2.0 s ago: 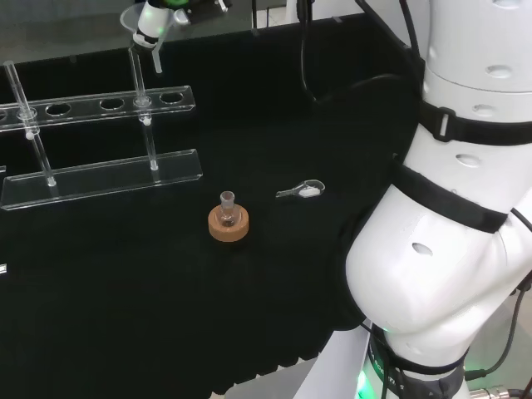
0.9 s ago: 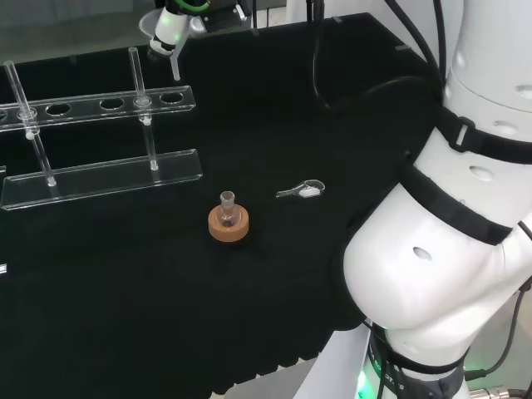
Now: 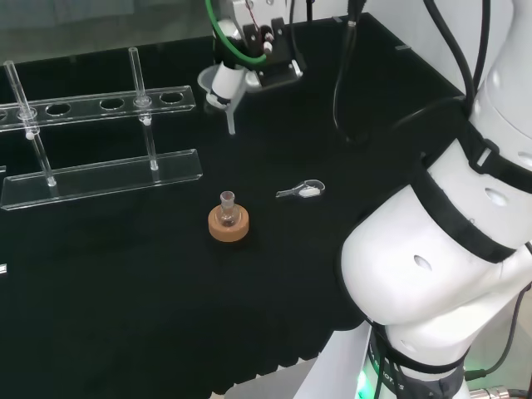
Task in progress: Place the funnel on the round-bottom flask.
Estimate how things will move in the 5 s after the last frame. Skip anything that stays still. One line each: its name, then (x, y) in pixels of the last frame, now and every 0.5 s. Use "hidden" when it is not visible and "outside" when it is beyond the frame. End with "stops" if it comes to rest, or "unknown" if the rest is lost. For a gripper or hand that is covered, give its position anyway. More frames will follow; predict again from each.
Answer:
translucent plastic funnel: (224, 92) (234, 122) (227, 145) (224, 157) (227, 148) (228, 150) (229, 152) (227, 156) (228, 161) (226, 167) (222, 175)
robot's hand: (227, 94) (237, 123) (228, 145) (225, 156) (228, 148) (232, 154) (231, 152) (228, 155) (228, 160) (227, 166) (221, 175)

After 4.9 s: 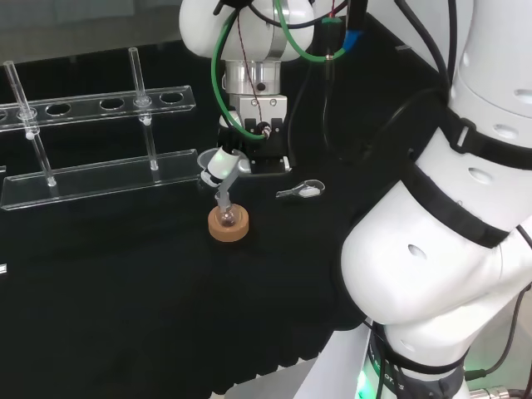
translucent plastic funnel: (222, 175) (224, 179) (224, 180) (222, 181) (222, 182) (224, 183) (222, 185) stops
robot's hand: (221, 174) (222, 178) (223, 180) (222, 181) (219, 183) (223, 184) (222, 188) (216, 192) (215, 180) (210, 176) (189, 160)

